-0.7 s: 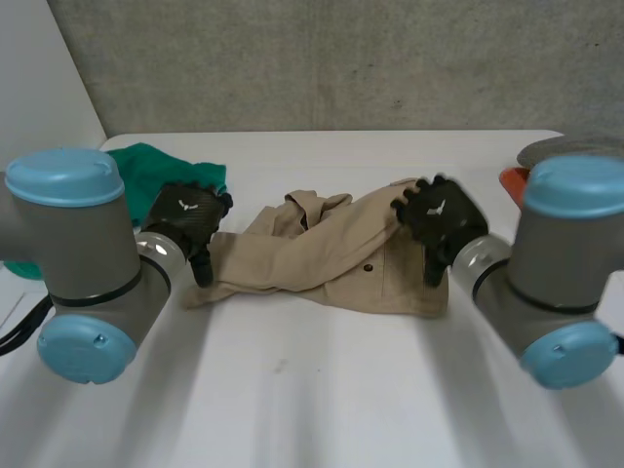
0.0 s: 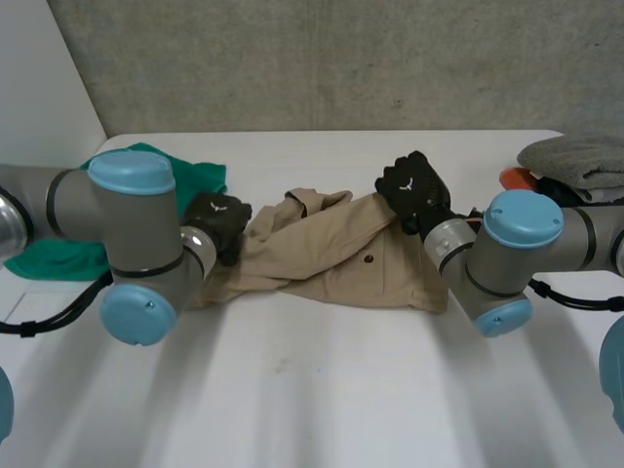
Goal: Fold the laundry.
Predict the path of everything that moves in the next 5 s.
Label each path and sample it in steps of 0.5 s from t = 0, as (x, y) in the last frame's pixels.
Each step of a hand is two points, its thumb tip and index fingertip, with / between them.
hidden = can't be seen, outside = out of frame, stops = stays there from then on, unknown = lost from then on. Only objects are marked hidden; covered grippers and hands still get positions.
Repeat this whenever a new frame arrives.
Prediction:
khaki shorts: (334, 251) (351, 297) (339, 191) (315, 66) (320, 244) (326, 329) (325, 329) (322, 328) (316, 324) (316, 305) (321, 296)
left black-gloved robot hand: (229, 262)/(245, 224) (200, 328)/(223, 290) outside outside (195, 302)/(217, 261) (181, 376)/(238, 301) (255, 259)/(277, 229) (233, 255)/(252, 232) (184, 261)/(214, 217) (194, 365)/(232, 293) (209, 392)/(235, 347)
right black-gloved robot hand: (409, 229)/(383, 196) (463, 338)/(426, 305) outside outside (437, 317)/(408, 283) (479, 393)/(434, 357) (466, 387)/(422, 348) (468, 389)/(424, 349) (457, 372)/(414, 329) (441, 320)/(409, 279) (447, 306)/(422, 269)

